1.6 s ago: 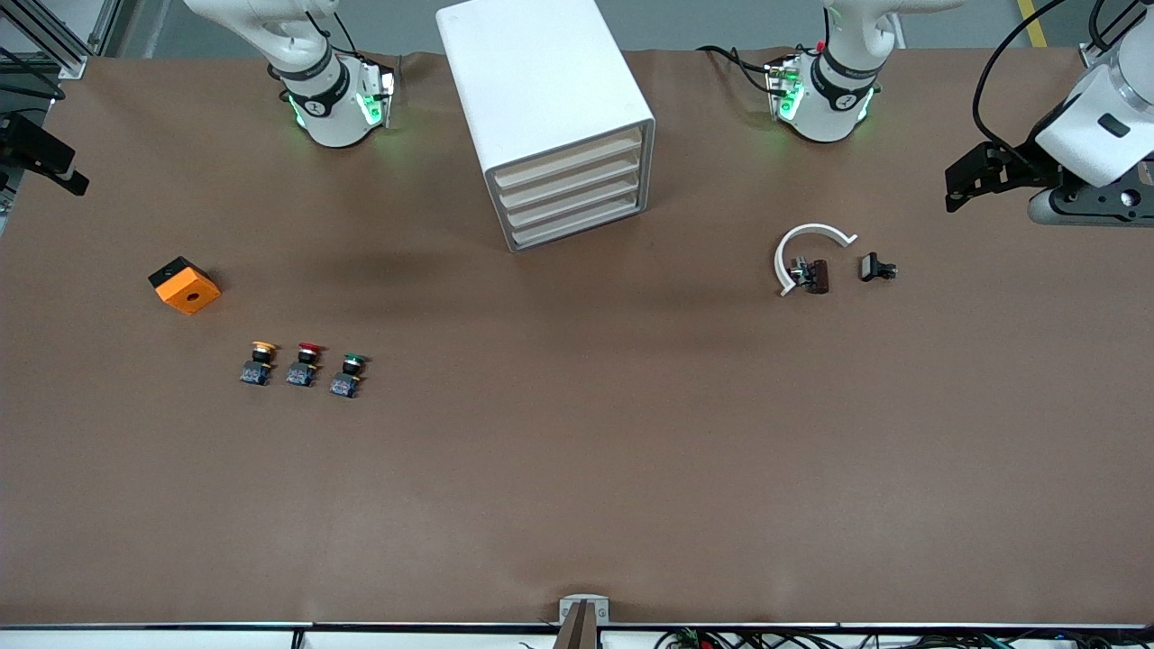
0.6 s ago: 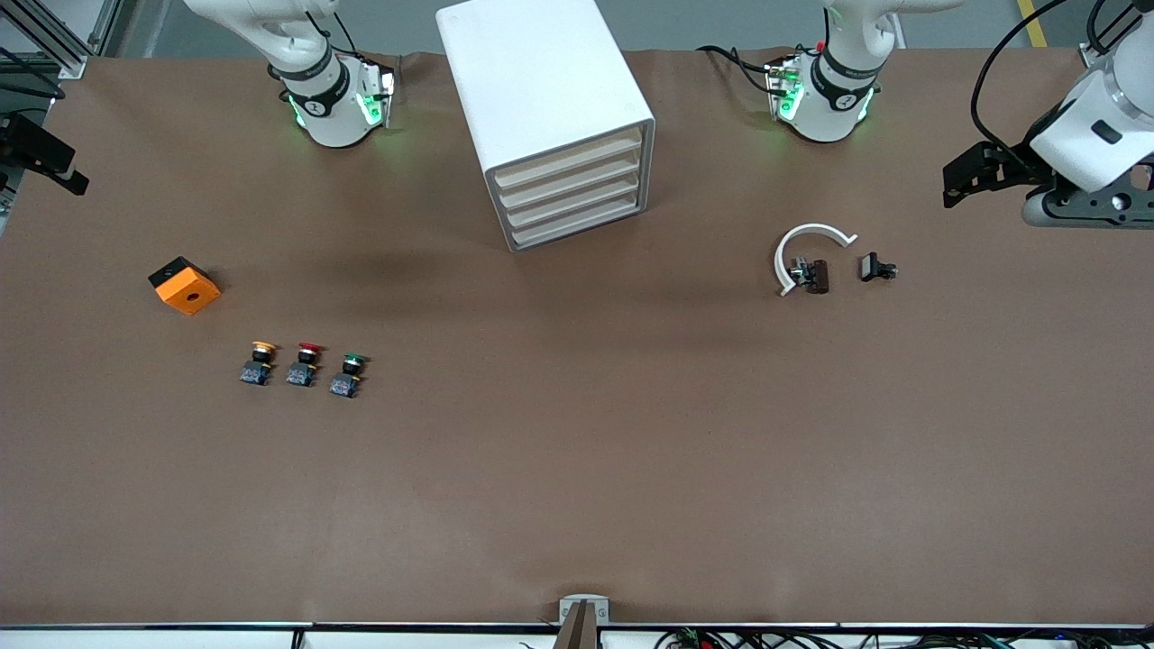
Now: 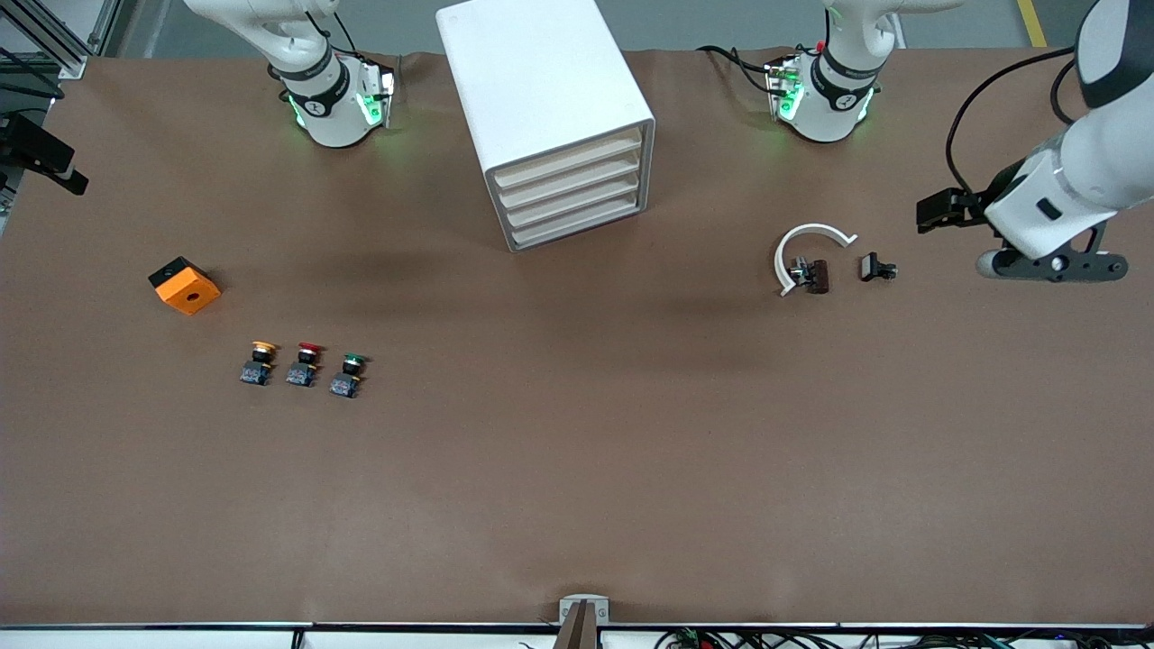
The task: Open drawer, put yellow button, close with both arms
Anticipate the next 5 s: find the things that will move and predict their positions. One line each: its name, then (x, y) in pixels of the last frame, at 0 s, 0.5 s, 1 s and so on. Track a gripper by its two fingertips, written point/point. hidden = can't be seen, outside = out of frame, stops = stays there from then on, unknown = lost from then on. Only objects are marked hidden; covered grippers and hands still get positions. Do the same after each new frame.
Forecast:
robot's left gripper: (922, 227)/(992, 230) (883, 263)/(947, 269) (823, 301)/(879, 305) (737, 327)/(789, 315) (702, 338)/(743, 306) (678, 311)/(704, 266) (652, 273)/(668, 226) (639, 249)/(649, 207) (621, 234)/(625, 195) (606, 220)/(608, 182) (600, 212)/(600, 175)
robot's right gripper: (6, 185)/(83, 189) (4, 184)/(81, 188) (1, 184)/(78, 188) outside/(60, 188) (20, 229)/(88, 239) (56, 266)/(120, 274) (102, 317)/(160, 324) (177, 350)/(227, 359) (197, 364)/(244, 373) (206, 358)/(251, 368) (219, 365)/(263, 375)

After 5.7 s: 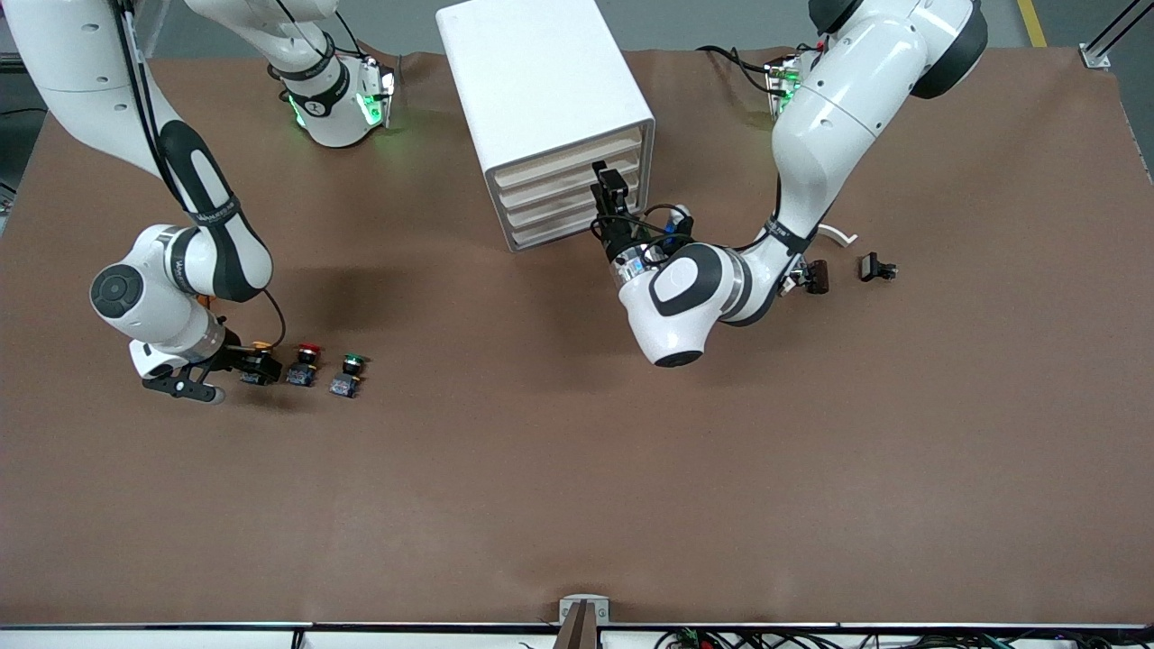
yellow push button: (258, 362) (258, 362) (258, 362) (256, 362) (244, 358) (255, 339) (309, 303) (363, 267) (445, 225) (524, 204) (564, 197)
white cabinet drawer: (554, 105) (554, 105) (554, 105) (554, 105) (554, 105) (558, 115) (567, 141) (577, 167) (582, 182) stops
robot's left gripper: (595, 183)/(596, 162) (589, 171)/(591, 152) (589, 164)/(590, 152) (586, 153)/(587, 142) (585, 147)/(585, 142) (588, 152)/(588, 147) (598, 179)/(598, 173) (611, 208)/(611, 200) (619, 222)/(620, 214) (621, 232)/(622, 211) (620, 243)/(622, 207)
robot's right gripper: (229, 367)/(272, 376) (229, 366)/(271, 376) (228, 366)/(269, 375) (244, 369)/(263, 374) (231, 367)/(251, 372) (227, 351)/(248, 359) (269, 311)/(289, 322) (342, 273)/(361, 288) (431, 233)/(448, 251) (508, 208)/(524, 226) (564, 202)/(580, 219)

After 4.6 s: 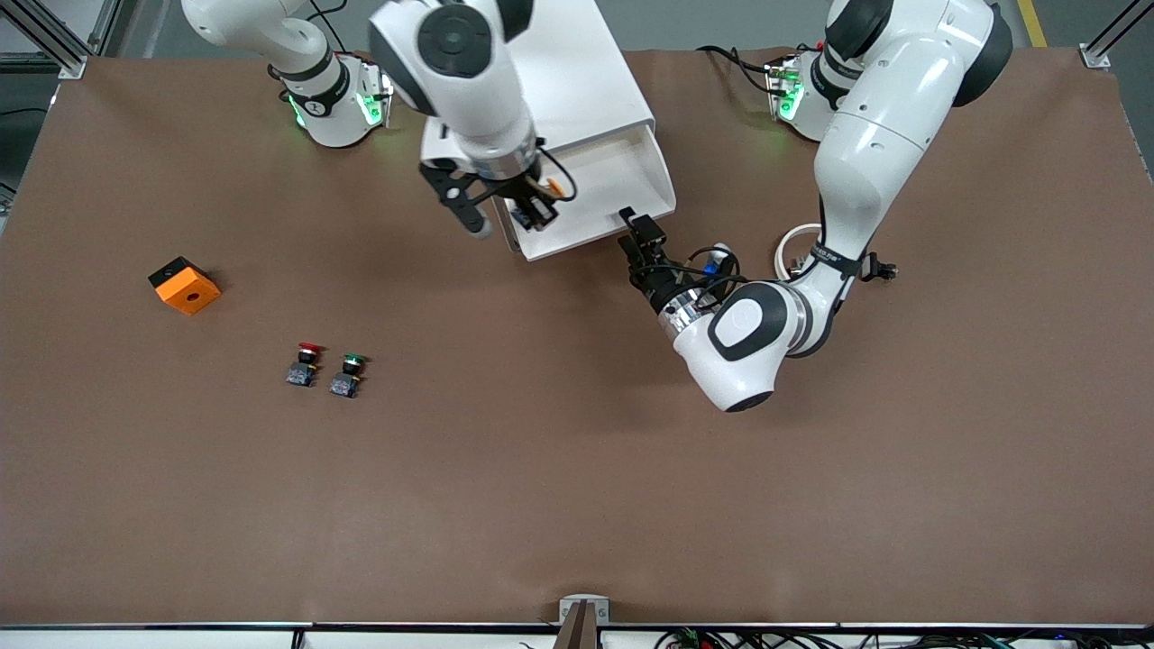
yellow push button: (537, 202) (570, 196) (590, 191) stops
robot's left gripper: (621, 235)/(622, 210) (620, 244)/(623, 207) (627, 241)/(642, 194) (645, 243)/(674, 195) (655, 276)/(690, 233) (654, 311)/(693, 273) (653, 328)/(701, 299) (643, 339)/(695, 315) (619, 322)/(671, 302) (599, 297)/(652, 280) (590, 264)/(643, 251)
robot's right gripper: (524, 207)/(539, 225) (566, 200)/(582, 216) (574, 193)/(590, 208) (568, 181)/(601, 210) (547, 194)/(589, 228) (449, 231)/(502, 261) (281, 262)/(344, 284) (100, 273)/(172, 278) (39, 269)/(116, 274) (17, 235)/(102, 239) outside/(61, 210)

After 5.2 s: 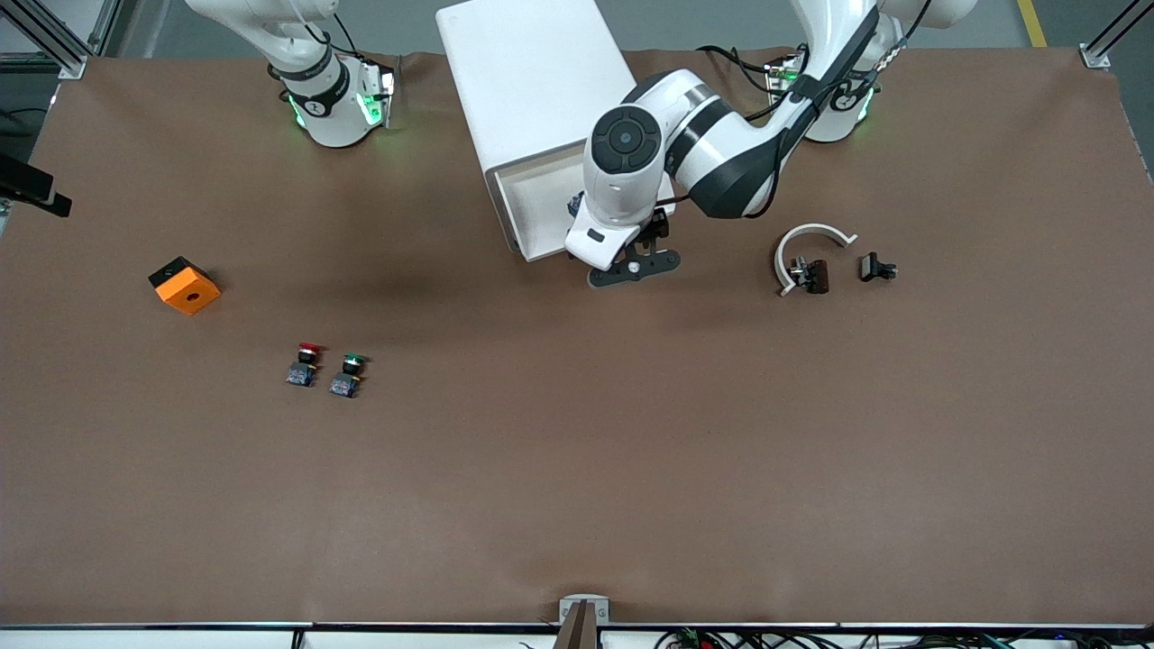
white cabinet drawer: (582, 184) (582, 182) (577, 173) (570, 150) (559, 119) (554, 105) stops
robot's left gripper: (588, 256)/(641, 244) (587, 254)/(639, 242) (578, 242)/(630, 229) (568, 226)/(617, 210) (556, 204)/(604, 187) (544, 186)/(591, 167) (544, 188)/(590, 167) (554, 221)/(601, 200) (614, 249)/(667, 229) (697, 241)/(757, 227) (841, 216)/(909, 212)

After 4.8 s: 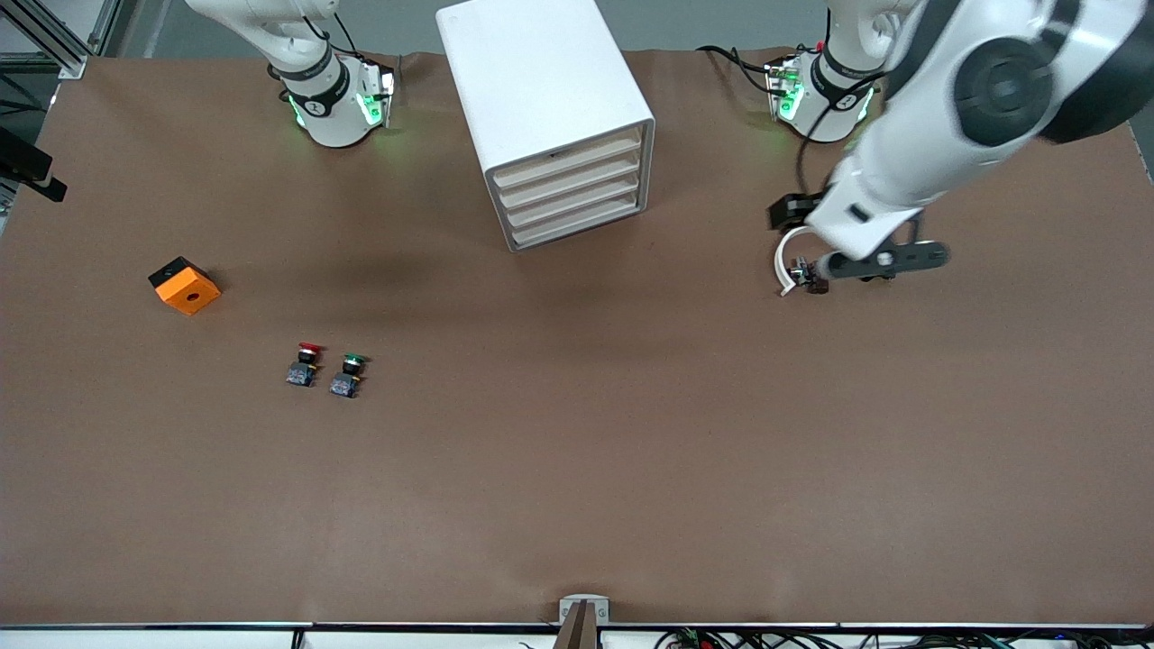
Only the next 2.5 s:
robot's left gripper: (778, 228)/(845, 221) (904, 197)/(973, 198) (951, 209)/(1021, 210) (955, 226)/(1025, 226) stops

